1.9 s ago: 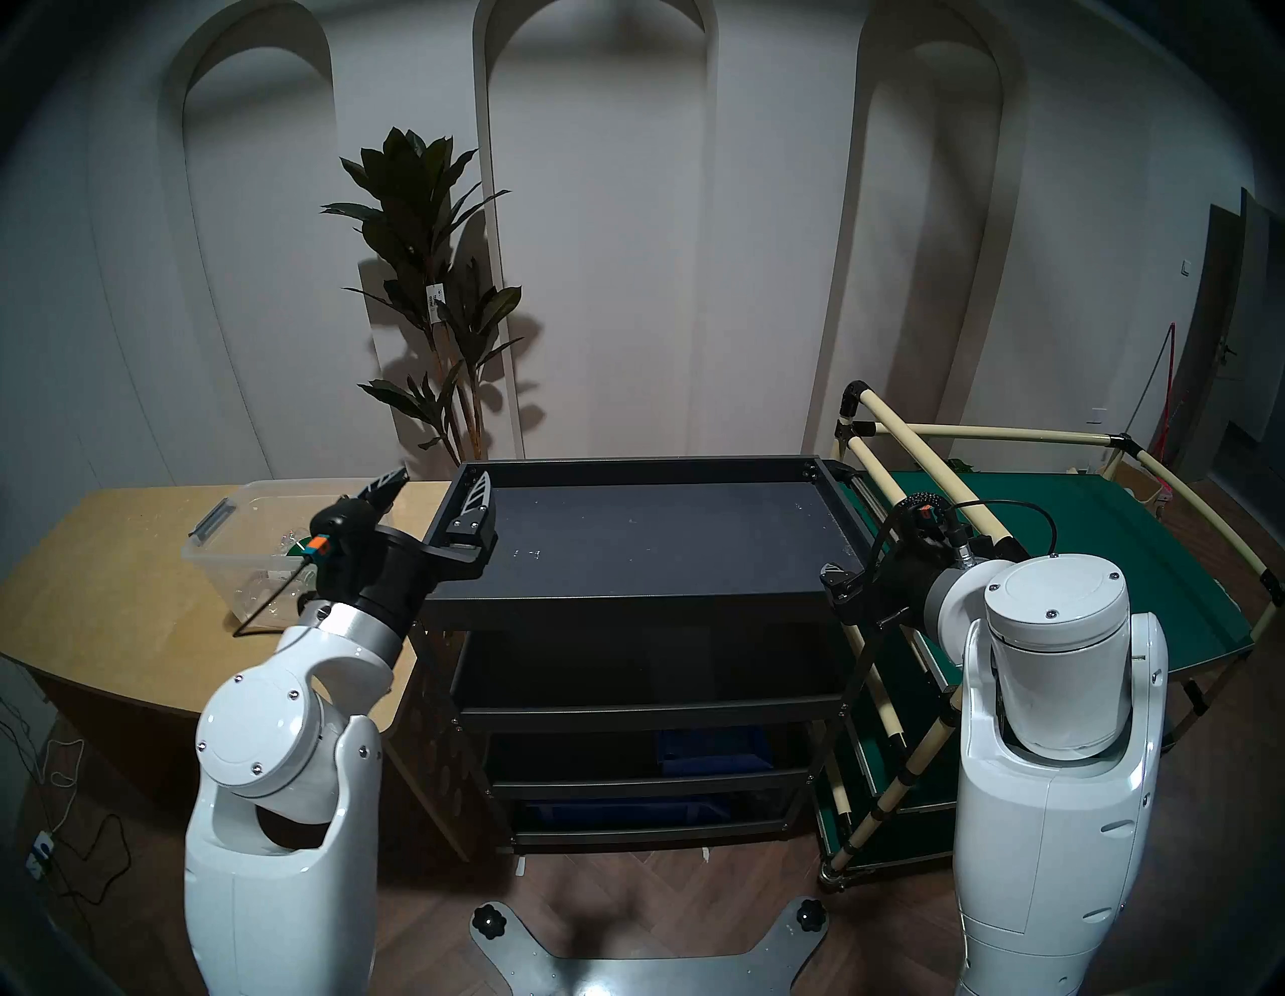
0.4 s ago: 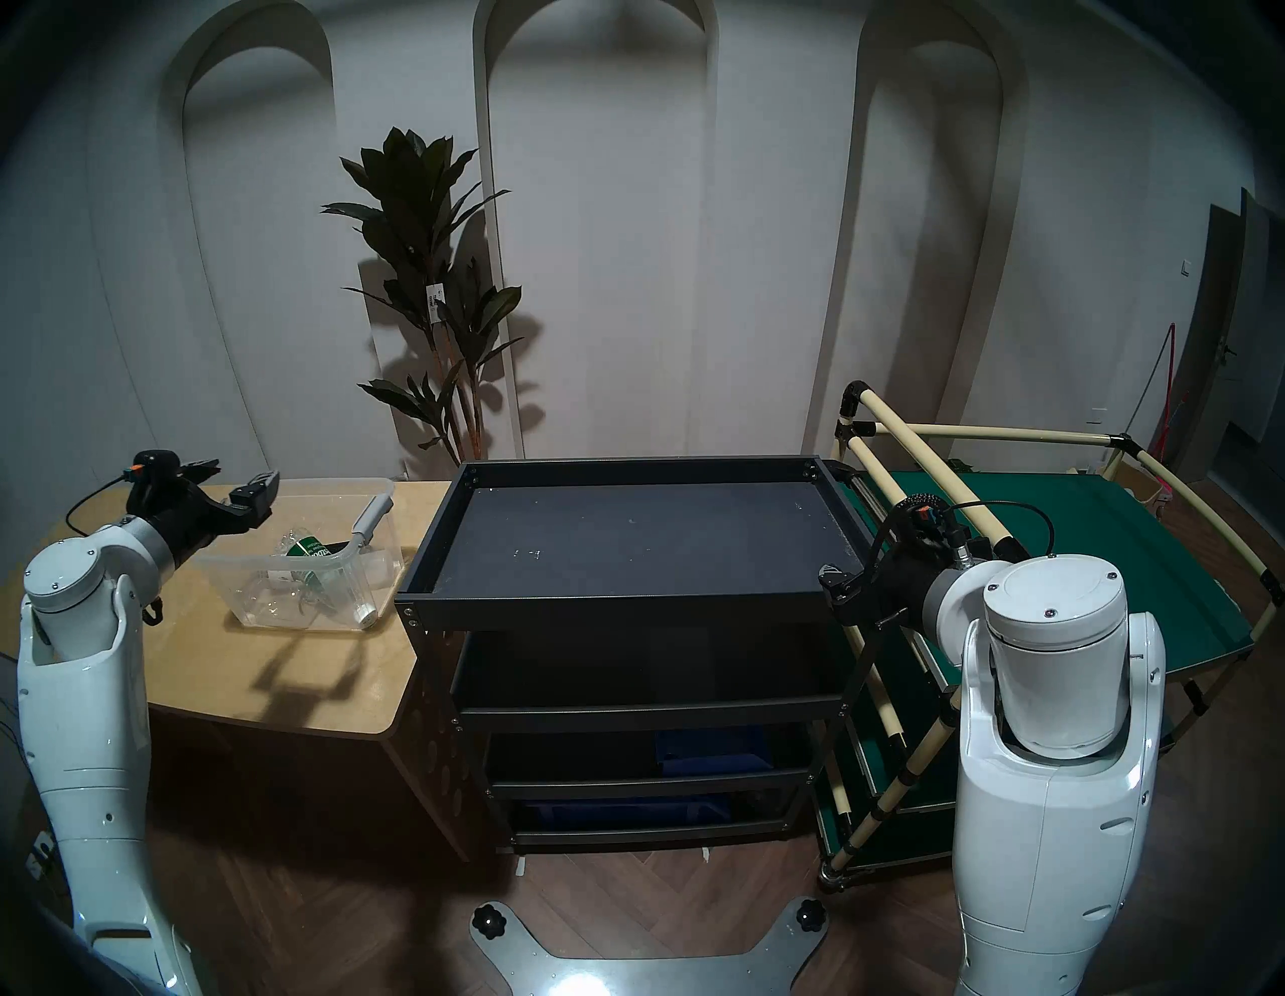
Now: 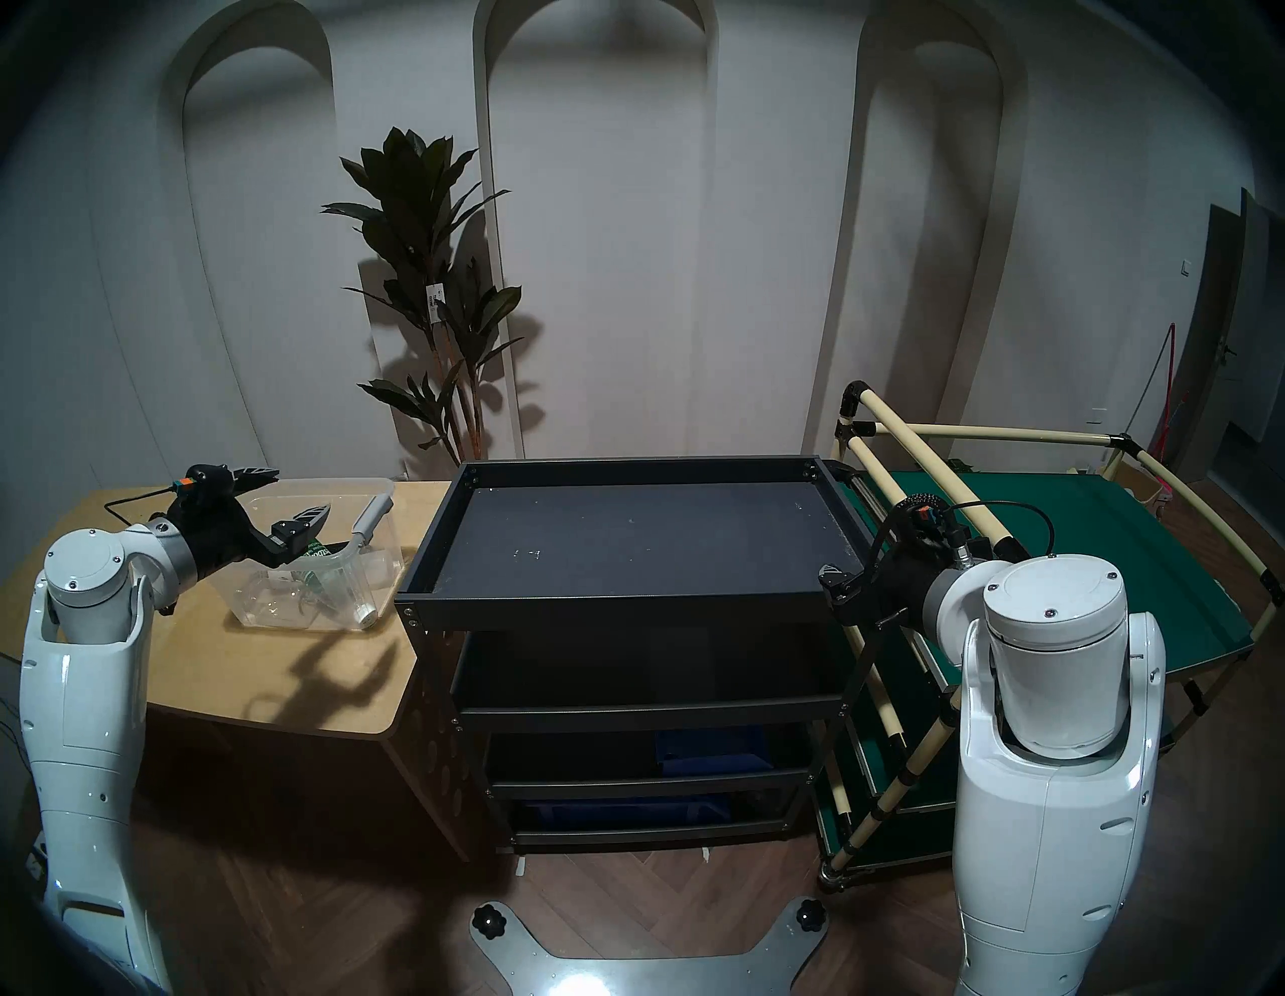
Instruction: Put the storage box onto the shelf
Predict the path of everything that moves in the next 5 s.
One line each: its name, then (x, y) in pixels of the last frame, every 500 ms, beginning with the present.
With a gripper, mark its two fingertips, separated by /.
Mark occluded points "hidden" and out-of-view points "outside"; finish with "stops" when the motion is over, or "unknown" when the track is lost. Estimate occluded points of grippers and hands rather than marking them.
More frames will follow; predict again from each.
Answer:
robot's left gripper: (280, 472)/(327, 504) (275, 452)/(308, 503) (282, 510)/(291, 571) (263, 553)/(253, 616) (272, 549)/(253, 611) (278, 541)/(256, 602) (301, 533)/(281, 592) (318, 541)/(299, 598) (311, 555)/(292, 610) (300, 561)/(278, 614) (303, 571)/(279, 622)

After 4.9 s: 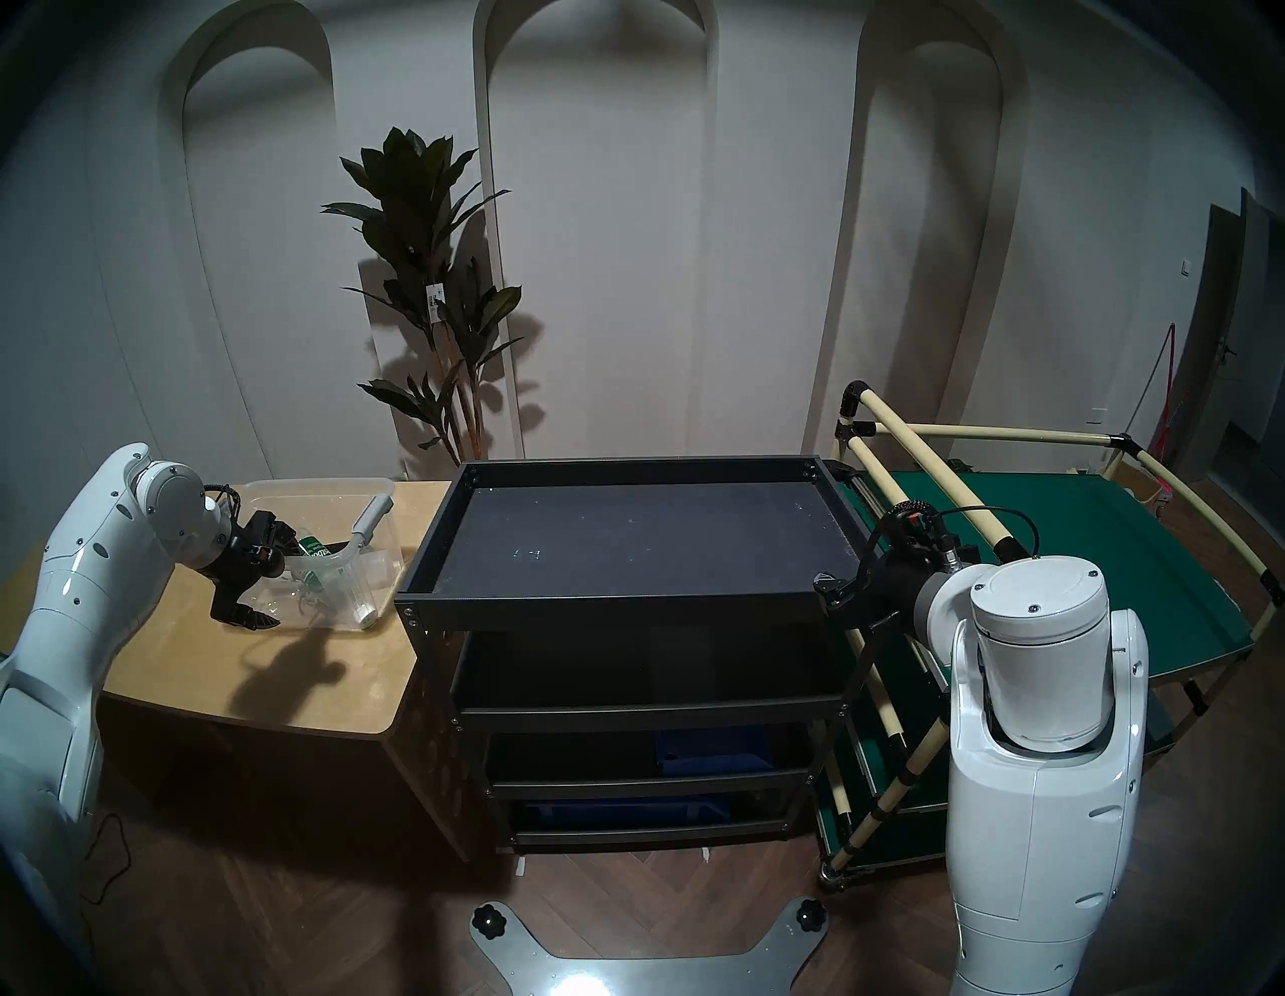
clear plastic storage box: (301, 554) (301, 554) (309, 550) (319, 544) (313, 529) (308, 514) (302, 486) (306, 450) (334, 426) (387, 422) (440, 424)
robot's left gripper: (301, 568)/(278, 619) (312, 581)/(287, 630) (318, 573)/(294, 618) (311, 584)/(306, 593) (299, 576)/(294, 585) (294, 545)/(289, 554) (293, 514)/(287, 523) (288, 476)/(283, 485) (337, 444)/(333, 453) (396, 446)/(393, 454) (452, 449)/(449, 458)

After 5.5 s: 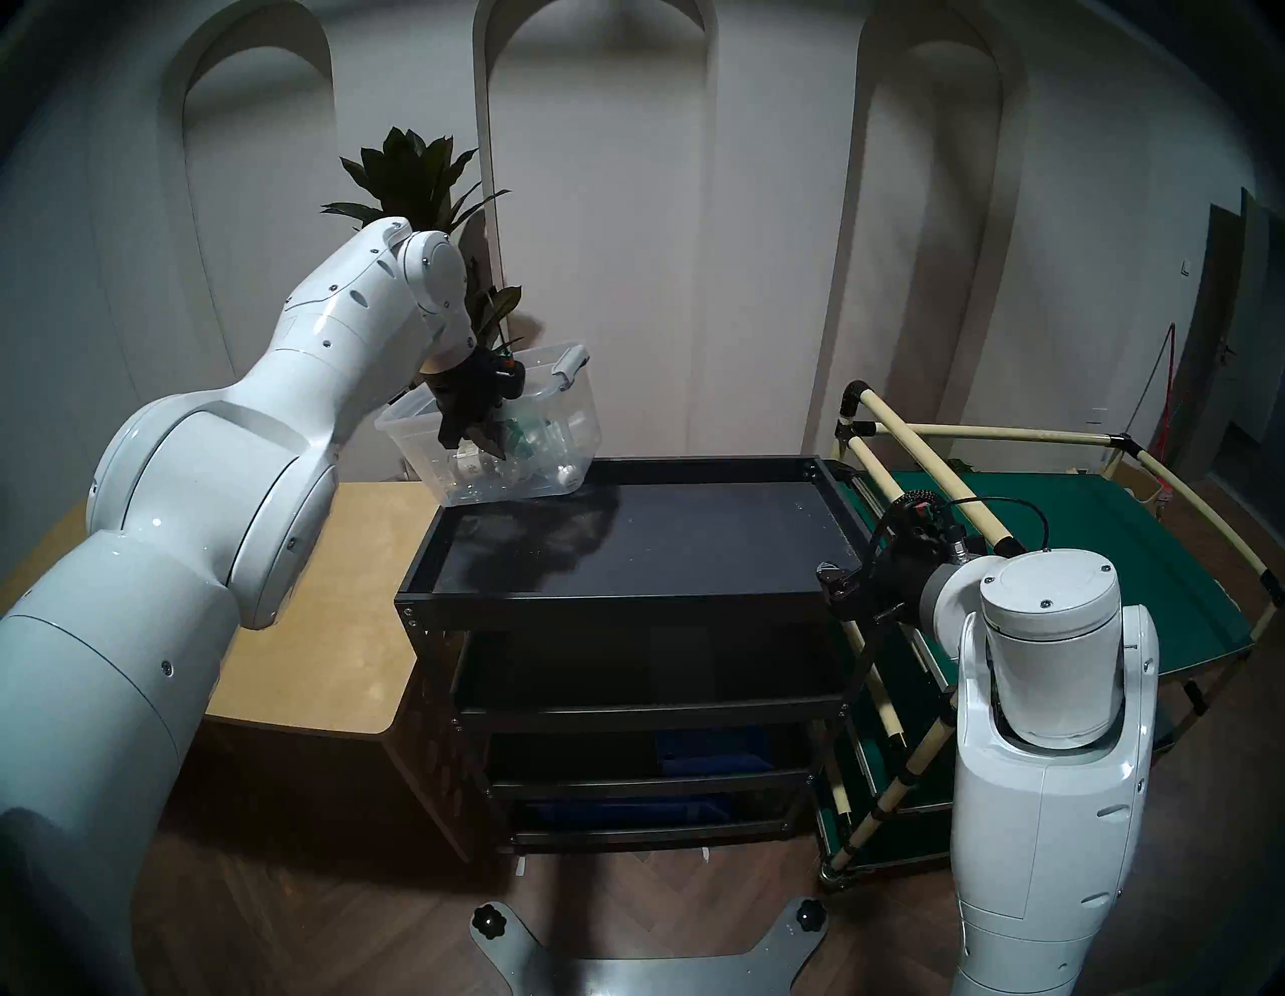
clear plastic storage box: (494, 428) (545, 453) (581, 474) (592, 488) (604, 495) (616, 503) stops
robot's left gripper: (504, 448)/(500, 456) (566, 459)/(563, 468) (594, 499)/(591, 507) (613, 518)/(610, 525) (625, 528)/(622, 535) (640, 523)/(629, 545) (647, 505)/(627, 543) (640, 461)/(622, 496) (633, 431)/(624, 455) (623, 345)/(623, 347) (549, 231)/(549, 232)

